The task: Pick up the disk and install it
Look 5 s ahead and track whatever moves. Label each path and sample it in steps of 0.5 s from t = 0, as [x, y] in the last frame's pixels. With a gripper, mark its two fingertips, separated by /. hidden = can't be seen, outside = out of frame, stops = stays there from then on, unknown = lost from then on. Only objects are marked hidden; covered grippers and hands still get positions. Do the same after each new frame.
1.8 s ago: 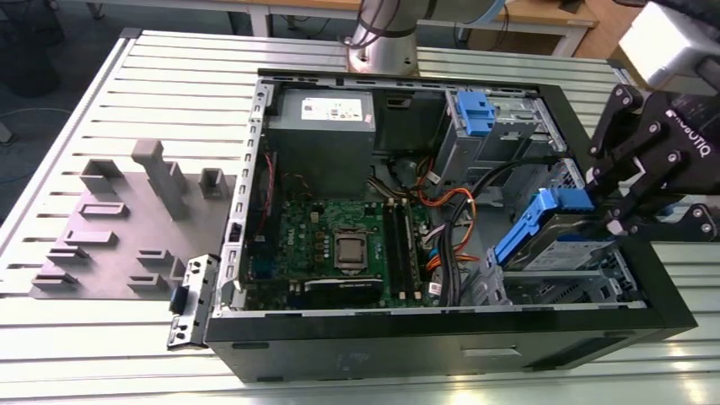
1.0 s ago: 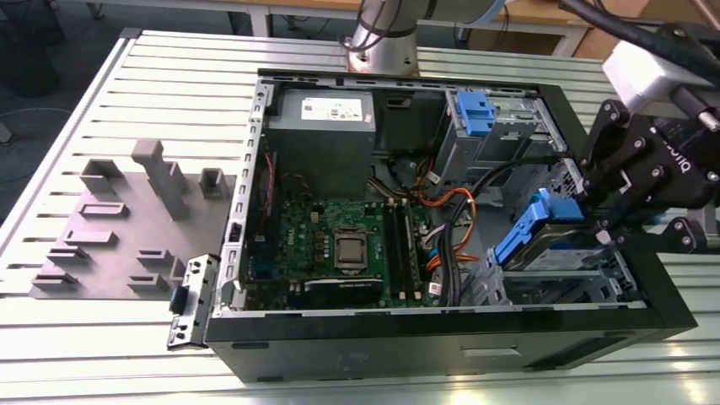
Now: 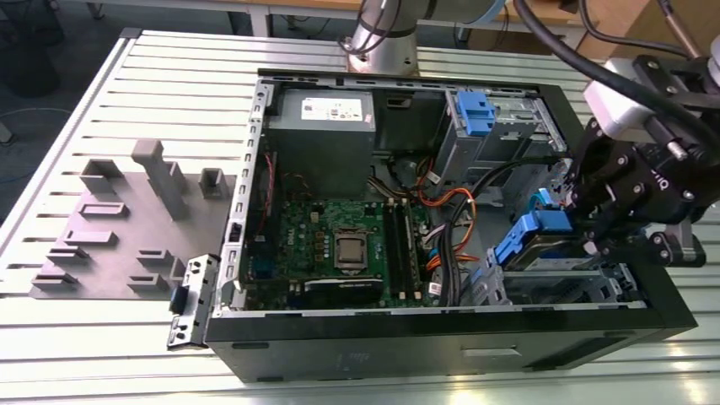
hard disk in blue caddy: [550, 252] [547, 255] [543, 259] [540, 262] [537, 266] [529, 274] stops
gripper: [564, 226]/[573, 250] [559, 231]/[568, 254] [554, 237]/[563, 260] [550, 241]/[559, 264] [550, 242]/[558, 264] [549, 236]/[561, 270] [550, 236]/[562, 271] [552, 234]/[565, 268] [556, 228]/[570, 264] stops

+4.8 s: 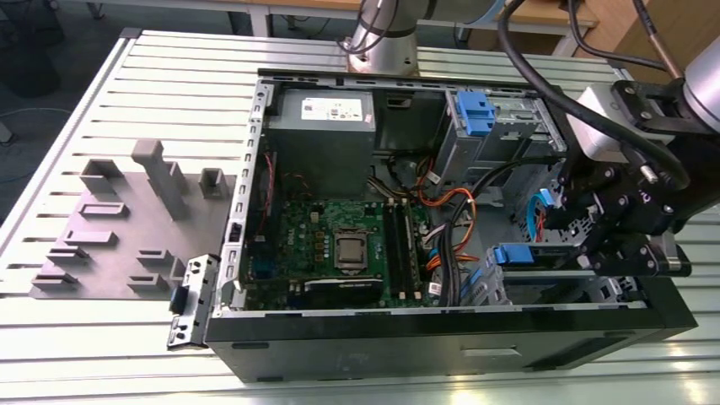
gripper: [557, 227]/[571, 263] [559, 225]/[573, 261] [559, 223]/[573, 259] [557, 219]/[571, 254] [557, 215]/[571, 250] [559, 211]/[572, 246] [555, 206]/[568, 240] stops

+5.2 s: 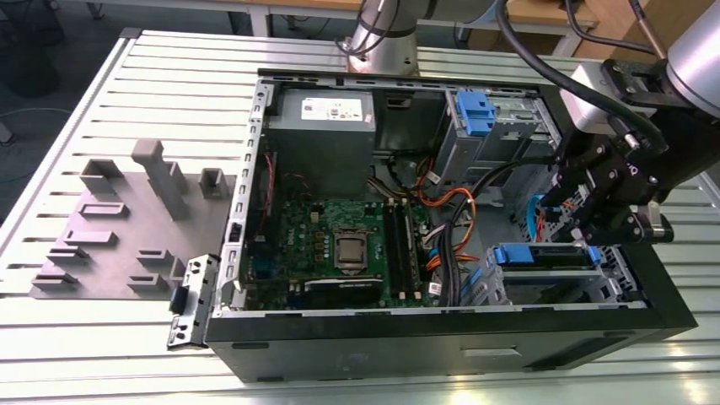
gripper: [552, 205]/[565, 238] [552, 205]/[565, 238] [554, 211]/[562, 233] [556, 219]/[559, 225] [556, 220]/[558, 225] [557, 221]/[559, 226] [558, 225]/[560, 230] [560, 229]/[562, 234] [560, 232]/[562, 237] [559, 235]/[561, 240] [559, 238]/[561, 243]

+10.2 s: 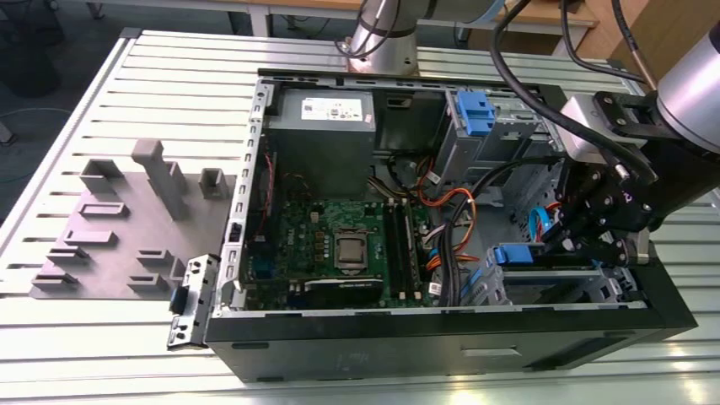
gripper: [556, 243]/[558, 248] [555, 243]/[558, 249] [554, 238]/[560, 254] [559, 232]/[565, 249] [565, 226]/[571, 243] [567, 223]/[574, 240] [567, 223]/[574, 240] [568, 223]/[575, 240] [573, 223]/[580, 240] stops

